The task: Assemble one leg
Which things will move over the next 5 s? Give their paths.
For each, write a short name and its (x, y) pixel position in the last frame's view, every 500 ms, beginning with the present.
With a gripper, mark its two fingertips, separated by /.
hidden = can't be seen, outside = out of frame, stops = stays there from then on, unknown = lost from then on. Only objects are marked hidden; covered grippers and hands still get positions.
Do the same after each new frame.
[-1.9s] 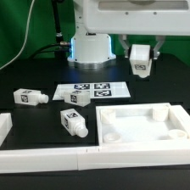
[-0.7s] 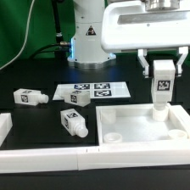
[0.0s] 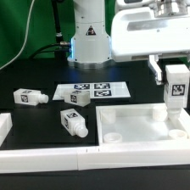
white table leg with tags: (176, 90) (174, 98) (174, 105) (181, 109) (180, 110) (178, 110) (177, 113) (176, 116) (175, 116) stops
gripper: (166, 82)/(184, 81) (168, 88)/(186, 87) (165, 97)/(183, 96) (172, 101)/(188, 100) (175, 100)/outside (171, 101)/(188, 100) (169, 107)/(186, 107) (168, 109)/(185, 109) (158, 111)/outside (162, 102)/outside (156, 106)/outside

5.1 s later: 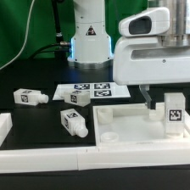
white table leg with tags: (175, 116) (175, 116) (175, 116) (178, 117) (179, 118) stops
gripper: (155, 108)/outside (161, 109)/(188, 109) (166, 109)/(183, 110) (172, 108)/(179, 113) (169, 106)/(188, 113) (163, 108)/outside (163, 111)/outside (171, 111)/(188, 114) (172, 110)/(180, 116) (165, 107)/outside (158, 108)/outside

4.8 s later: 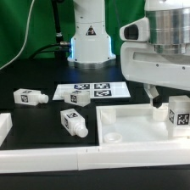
gripper: (160, 107)/outside (162, 112)/outside (172, 111)/(188, 111) (177, 109)/(188, 114) (178, 108)/outside (168, 110)/outside (161, 114)/outside (171, 114)/(188, 115) (172, 111)/(187, 116) (174, 112)/(184, 118) (177, 112)/(179, 119)

